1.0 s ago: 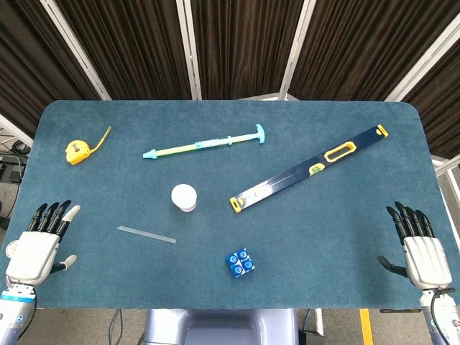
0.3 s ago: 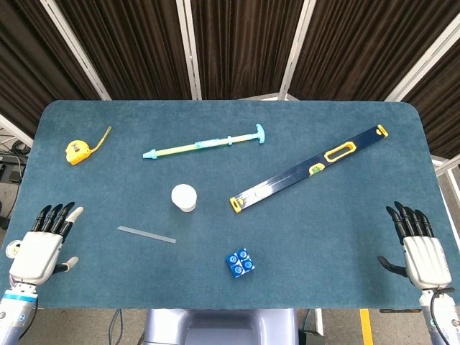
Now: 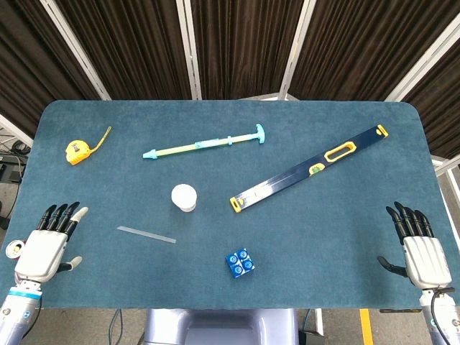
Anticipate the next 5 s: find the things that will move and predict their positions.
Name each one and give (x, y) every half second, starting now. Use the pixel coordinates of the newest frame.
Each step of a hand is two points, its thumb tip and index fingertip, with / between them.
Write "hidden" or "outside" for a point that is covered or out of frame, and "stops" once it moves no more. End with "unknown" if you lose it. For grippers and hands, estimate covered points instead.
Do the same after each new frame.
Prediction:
clear plastic straw: (147, 234) (147, 234) (147, 234) (147, 234) (147, 234) (146, 234) (153, 218) (177, 198) (198, 195) stops
left robot hand: (80, 258)/(87, 208) (101, 248)/(106, 224) (138, 237)/(142, 227) (149, 239)/(152, 230) (152, 239)/(155, 231) (154, 239)/(155, 234) (160, 224)/(161, 217) (186, 201)/(185, 195) (208, 192)/(207, 186) (203, 190)/(202, 184) (188, 197)/(191, 186)

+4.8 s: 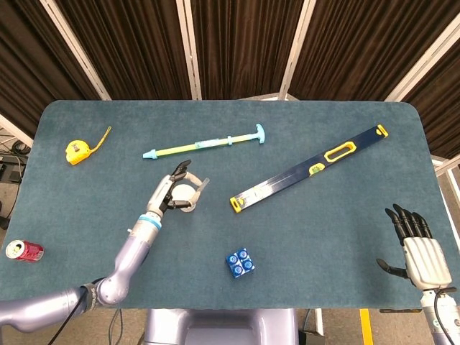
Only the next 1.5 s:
left robot hand: (198, 193)/(201, 185) (171, 205)/(176, 188) (139, 220)/(147, 193) (98, 245)/(107, 201)

